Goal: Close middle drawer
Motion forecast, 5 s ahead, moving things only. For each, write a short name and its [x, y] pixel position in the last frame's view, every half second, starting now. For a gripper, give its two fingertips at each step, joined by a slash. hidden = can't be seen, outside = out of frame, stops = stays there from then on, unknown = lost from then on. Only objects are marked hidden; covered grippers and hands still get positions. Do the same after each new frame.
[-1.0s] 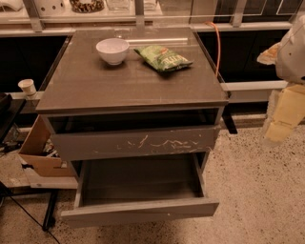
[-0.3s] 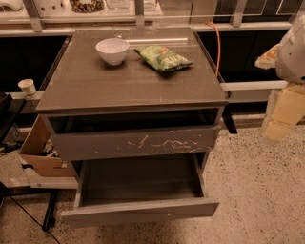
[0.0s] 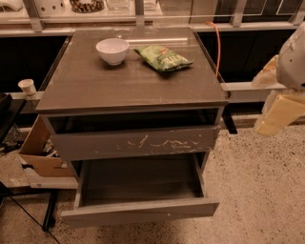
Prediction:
robot gripper: [253, 84]/[259, 131] [241, 120]/[244, 139] [227, 156]/[228, 163] [226, 161]/[228, 167] [224, 174]/[226, 180] [222, 193]/[223, 198] [214, 207]/[215, 213] [203, 217]/[204, 222] [195, 221]/[197, 226] [188, 220]/[189, 226] [181, 216]/[182, 222]

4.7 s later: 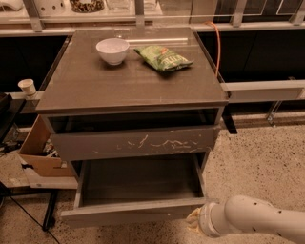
gray wooden drawer: [140, 192] [140, 192] [140, 192] [140, 192] [140, 188] [140, 181] [140, 176] [140, 171] [140, 169] stops
robot gripper: [186, 219]/[188, 226] [179, 215]/[180, 221] [174, 212]/[174, 218] [174, 212]/[174, 217] [173, 205]/[173, 210] [172, 194]/[172, 199] [170, 186]/[169, 190] [167, 180]/[167, 184] [164, 177]/[165, 181] [165, 180]/[166, 185] [169, 191]/[169, 196]

